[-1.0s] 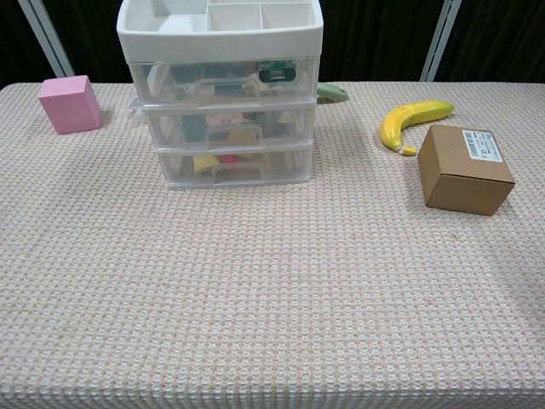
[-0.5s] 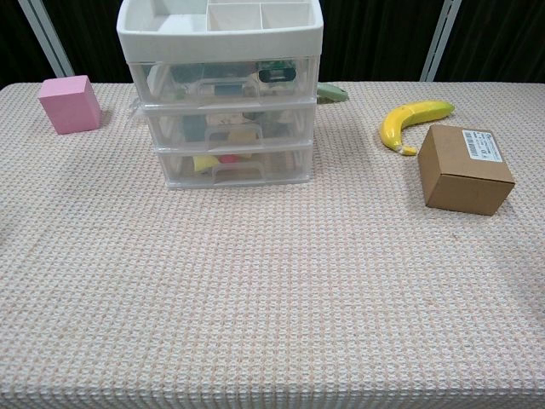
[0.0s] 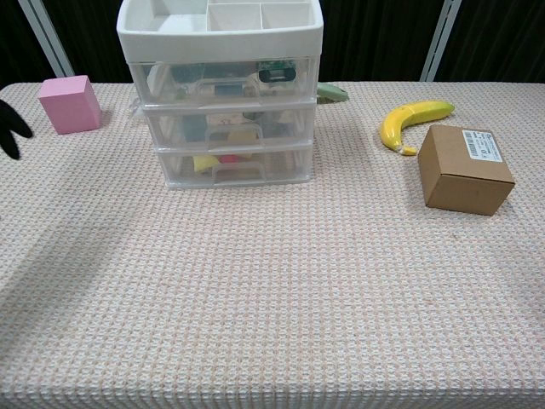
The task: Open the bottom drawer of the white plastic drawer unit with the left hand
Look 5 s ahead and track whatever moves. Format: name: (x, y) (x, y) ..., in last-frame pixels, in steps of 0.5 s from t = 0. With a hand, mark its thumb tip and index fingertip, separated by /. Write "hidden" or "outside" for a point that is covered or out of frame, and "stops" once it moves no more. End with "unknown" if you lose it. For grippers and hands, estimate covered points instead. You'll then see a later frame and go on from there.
clear plastic drawer: (234, 150) (234, 150) (234, 150) (234, 150) (235, 150) (238, 151) (239, 152) (239, 159) (240, 163) (240, 163) (241, 171)
yellow cube: (242, 142) (242, 142) (242, 142) (242, 142) (243, 142) (246, 143) (246, 143) (246, 150) (247, 153) (247, 153) (248, 161)
yellow candy packet: (205, 160) (205, 160) (205, 160) (205, 160) (206, 160) (209, 162) (209, 163) (207, 171) (208, 175) (208, 175) (207, 183)
round pink cap: (227, 158) (227, 158) (227, 158) (227, 158) (228, 158) (232, 160) (232, 162) (233, 171) (234, 175) (234, 175) (235, 183)
blue cube: (195, 128) (195, 128) (195, 128) (195, 128) (196, 128) (198, 130) (197, 130) (197, 135) (196, 138) (196, 138) (195, 145)
pink binder clip: (226, 134) (226, 134) (226, 134) (226, 134) (226, 134) (228, 136) (227, 137) (228, 142) (228, 144) (228, 144) (229, 151)
correction tape dispenser: (264, 130) (264, 130) (264, 130) (264, 130) (264, 130) (267, 130) (267, 131) (268, 136) (268, 138) (268, 138) (269, 145)
left robot hand: (0, 213)/(32, 135) (170, 226)/(189, 185) (234, 223)/(233, 197) (255, 192)/(246, 182) (259, 175)/(255, 176) (260, 166)/(267, 173) (251, 165)/(267, 172) (250, 182)/(264, 186) (243, 200)/(249, 199) (224, 203)/(236, 179) (215, 201)/(235, 170)

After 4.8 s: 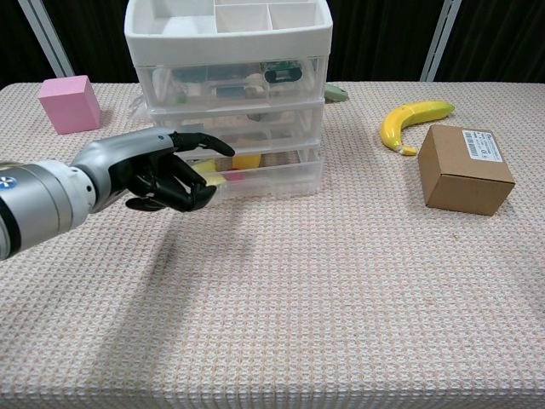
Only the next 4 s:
clear plastic drawer: (240, 163) (242, 182) (248, 197) (253, 207) stops
yellow cube: (247, 153) (251, 173) (256, 188) (262, 197) (262, 199) (258, 202) (174, 176) (98, 183) (78, 225)
yellow candy packet: (208, 175) (207, 195) (209, 211) (215, 225) (216, 225) (212, 223) stops
round pink cap: (234, 175) (236, 195) (241, 211) (246, 222) (246, 224) (243, 226) stops
blue cube: (196, 138) (195, 156) (196, 170) (198, 179) (198, 181) (196, 179) stops
pink binder clip: (228, 144) (230, 161) (234, 175) (237, 181) stops
correction tape dispenser: (268, 138) (271, 155) (275, 170) (279, 175) stops
left robot hand: (215, 189)/(233, 154) (214, 218)/(237, 195) (214, 242)/(243, 220) (227, 217)/(259, 189) (245, 205)/(270, 179) (253, 212)/(269, 185) (173, 188)/(183, 156) (97, 195)/(109, 154) (74, 234)/(95, 184)

